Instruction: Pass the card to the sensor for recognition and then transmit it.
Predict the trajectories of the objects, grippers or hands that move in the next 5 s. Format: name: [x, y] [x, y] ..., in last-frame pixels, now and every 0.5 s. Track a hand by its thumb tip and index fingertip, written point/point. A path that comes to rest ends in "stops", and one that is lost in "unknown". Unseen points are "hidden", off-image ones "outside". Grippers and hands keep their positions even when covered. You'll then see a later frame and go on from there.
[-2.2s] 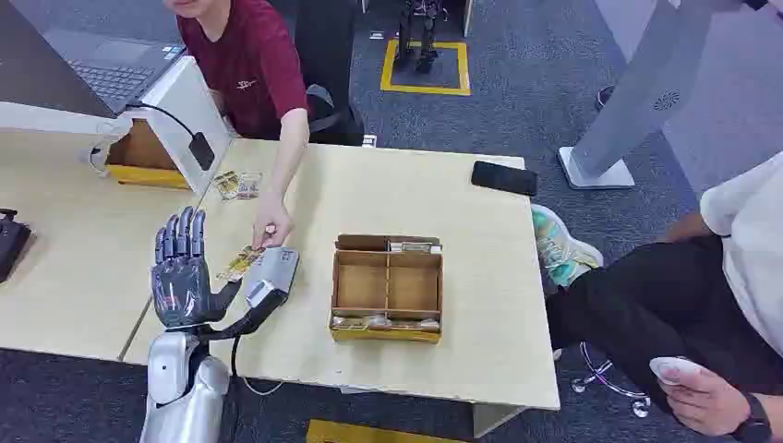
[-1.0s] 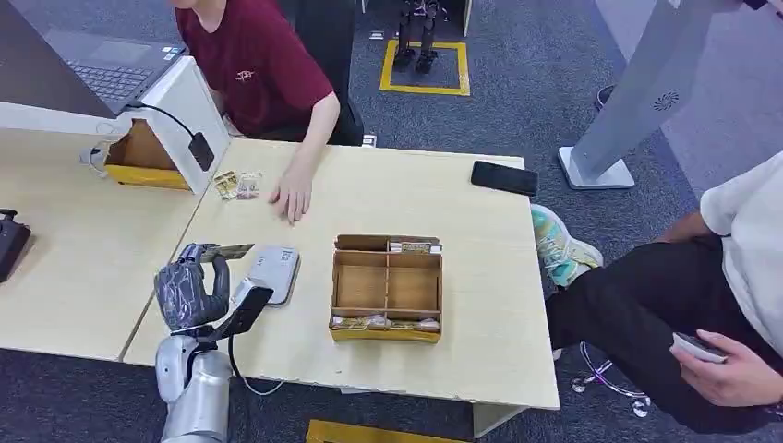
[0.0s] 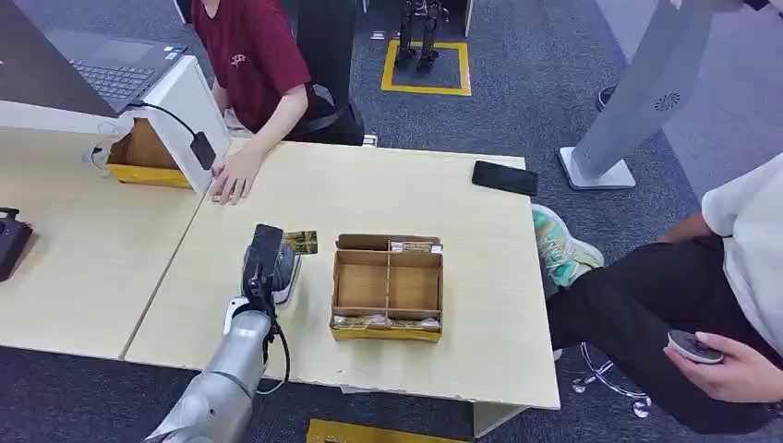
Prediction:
yellow printed card: [295, 242] [306, 233] [284, 229] [266, 241] [248, 253] [242, 258] [241, 261] [242, 263] [246, 264] stops
round white and grey remote: [694, 346] [712, 372] [735, 421] hidden hidden hidden hidden [754, 431] [740, 427] [749, 427] [763, 428]
five-fingered robot hand: [286, 248]/[283, 241] [296, 239]/[291, 231] [274, 235]/[269, 228] [256, 247]/[251, 240] [239, 259]/[234, 252] [232, 264]/[228, 257] [231, 266]/[227, 258] [233, 268]/[229, 259] [239, 268]/[232, 259] stops
human hand on the left: [213, 174]/[212, 199] [209, 173]/[206, 191] [208, 173]/[206, 190] [209, 173]/[207, 188] [210, 173]/[209, 187] [213, 170]/[210, 181] [212, 171]/[210, 184] [212, 171]/[210, 184] [214, 170]/[212, 183] stops
human hand on the right: [696, 334]/[666, 350] [716, 359]/[683, 376] [738, 410]/[706, 428] outside outside outside outside [760, 419]/[728, 436] [739, 413]/[712, 433] [753, 419]/[723, 434] [776, 428]/[739, 436]

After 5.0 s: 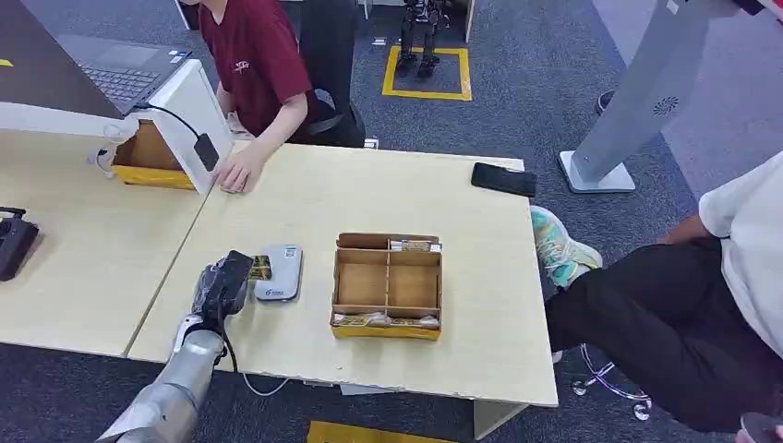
yellow printed card: [250, 267] [239, 243] [229, 220] [222, 200] [228, 198] [227, 188] [220, 148] hidden hidden hidden [224, 175]
round white and grey remote: [763, 428] [739, 403] [714, 378] [690, 359] [678, 360] [688, 362] [730, 357] hidden hidden hidden hidden
five-fingered robot hand: [242, 270]/[235, 261] [230, 250]/[222, 241] [218, 229]/[209, 221] [209, 212]/[199, 205] [215, 209]/[201, 203] [224, 208]/[198, 199] [256, 210]/[191, 186] [260, 221]/[200, 188] [264, 233]/[209, 190] [288, 272]/[238, 209] [312, 312]/[267, 228]
human hand on the left: [215, 173]/[218, 186] [224, 171]/[225, 184] [233, 170]/[233, 183] [241, 166]/[240, 177] [244, 160]/[243, 169] [241, 176]/[240, 186] [230, 144]/[235, 152] [225, 161]/[227, 174] [220, 177]/[219, 196] [216, 175]/[221, 191] [211, 173]/[223, 186]
human hand on the right: [776, 428]/[739, 436] [745, 397]/[713, 407] [714, 365]/[687, 379] [685, 340]/[664, 357] [671, 341]/[653, 362] [682, 345]/[661, 365] [736, 340]/[700, 361] outside outside outside outside

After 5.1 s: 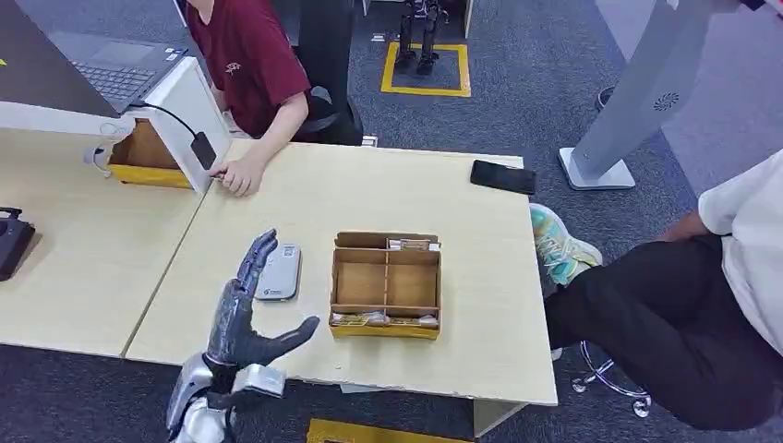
five-fingered robot hand: [317, 319]/[273, 231] [359, 349]/[352, 288] [365, 347]/[381, 292] [360, 329]/[376, 272] [360, 332]/[376, 275] [362, 326]/[371, 298] [364, 323]/[371, 306] [365, 331]/[375, 289] [366, 339]/[378, 278] [368, 338]/[381, 279] [371, 339]/[386, 280]
human hand on the left: [210, 173]/[224, 185] [214, 171]/[219, 183] [212, 172]/[219, 183] [213, 164]/[220, 173] [218, 157]/[221, 170] [215, 163]/[217, 177] [214, 165]/[218, 179] [217, 166]/[228, 176] [217, 171]/[231, 179] stops

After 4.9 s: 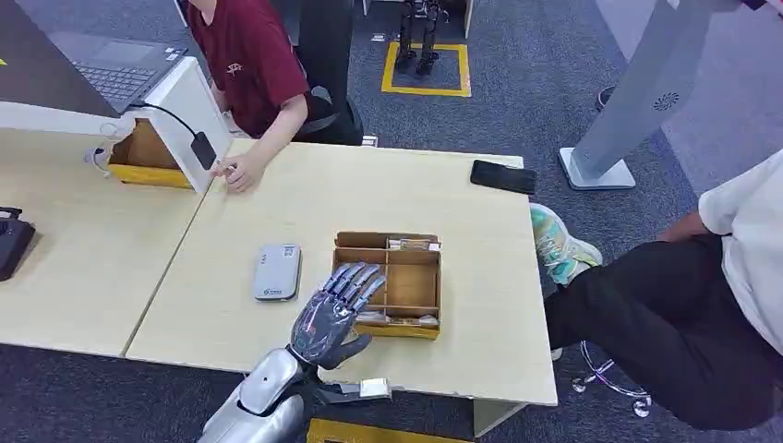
yellow printed card: [229, 171] [227, 174] [223, 182] [220, 192] [220, 195] [223, 197] [224, 197] [225, 196] [226, 196] stops
pale printed card: [229, 171] [227, 174] [223, 182] [220, 192] [220, 192] [224, 193] [226, 194] [227, 193] [229, 192] [233, 189] [235, 187]
gold foil card: [414, 323] [414, 323] [414, 323] [414, 323] [414, 323] [414, 323] [411, 323] [407, 322] [403, 321] [395, 314] [397, 307]
five-fingered robot hand: [369, 338]/[384, 279] [375, 340]/[391, 281] [382, 347]/[398, 289] [390, 356]/[409, 300] [395, 352]/[416, 295] [399, 349]/[422, 291] [398, 343]/[417, 295] [396, 334]/[408, 304] [394, 324]/[399, 313] [387, 312]/[393, 300] [378, 294]/[385, 283]
human hand on the left: [212, 173]/[226, 181] [211, 173]/[221, 184] [211, 175]/[215, 189] [210, 178]/[211, 195] [212, 182]/[216, 195] [214, 178]/[221, 190] [214, 177]/[220, 191] [213, 181]/[217, 196] [213, 185]/[214, 202] [216, 179]/[216, 194] [222, 171]/[223, 185]

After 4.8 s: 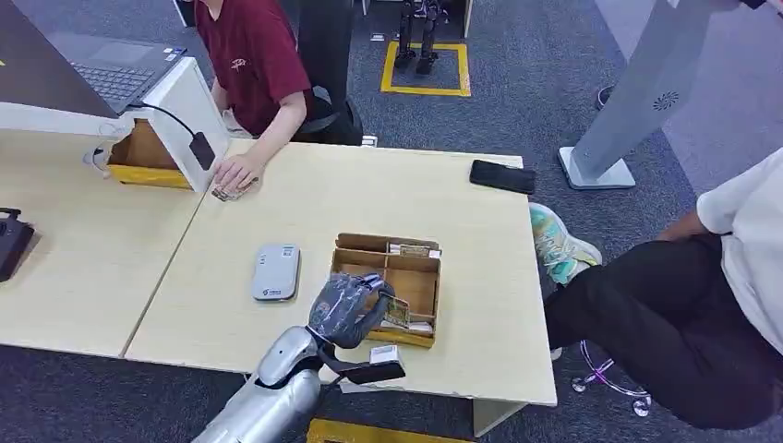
gold foil card: [390, 310] [407, 302] [410, 303] [410, 303] [410, 303] [410, 303] [407, 306] [403, 309] [399, 312] stops
five-fingered robot hand: [383, 305]/[390, 292] [372, 278]/[378, 270] [360, 262]/[365, 254] [378, 282]/[389, 230] [399, 291]/[418, 231] [401, 287]/[422, 227] [402, 285]/[422, 225] [404, 285]/[423, 224] [406, 285]/[423, 224] [407, 283]/[424, 228] [406, 273]/[416, 251]
human hand on the left: [218, 175]/[218, 188] [228, 166]/[230, 180] [232, 171]/[232, 186] [235, 177]/[233, 195] [236, 177]/[241, 197] [254, 181]/[260, 199] [279, 198]/[288, 211] [305, 218]/[318, 225] [330, 237]/[347, 239] stops
human hand on the right: outside outside outside outside [777, 251]/[776, 266] [768, 258]/[772, 279] [766, 257]/[771, 281] [767, 255]/[772, 278] [767, 252]/[772, 275] [770, 256]/[774, 278] [774, 259]/[778, 279]

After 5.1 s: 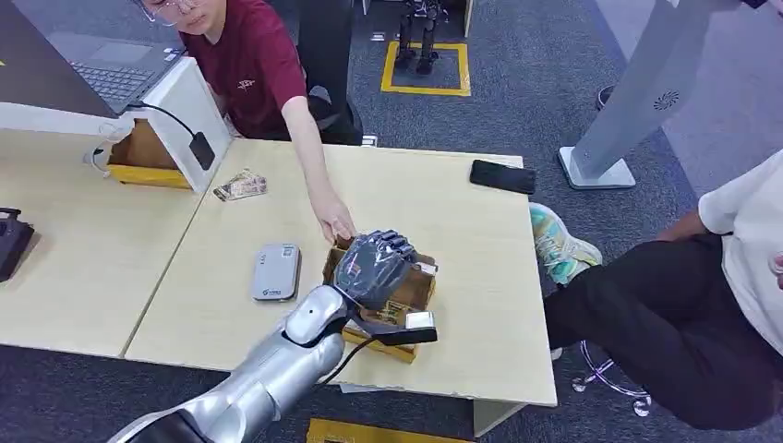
tan wrapped card: [407, 262] [407, 262] [407, 262] [407, 262] [407, 262] [407, 263] [407, 263] [405, 264] [391, 248] [357, 200] [324, 152]
five-fingered robot hand: [406, 272]/[415, 255] [407, 270]/[420, 249] [410, 280]/[428, 228] [409, 286]/[427, 221] [407, 287]/[427, 223] [407, 288]/[427, 226] [406, 284]/[422, 238] [405, 272]/[414, 259] [394, 254]/[402, 244] [360, 205]/[367, 193] [326, 156]/[332, 142]
human hand on the left: [329, 240]/[345, 241] [329, 241]/[346, 241] [332, 242]/[347, 241] [332, 242]/[347, 241] [332, 243]/[347, 241] [332, 243]/[347, 242] [331, 243]/[347, 242] [331, 243]/[347, 241] [330, 235]/[346, 236] [324, 211]/[337, 217] [317, 187]/[329, 198]

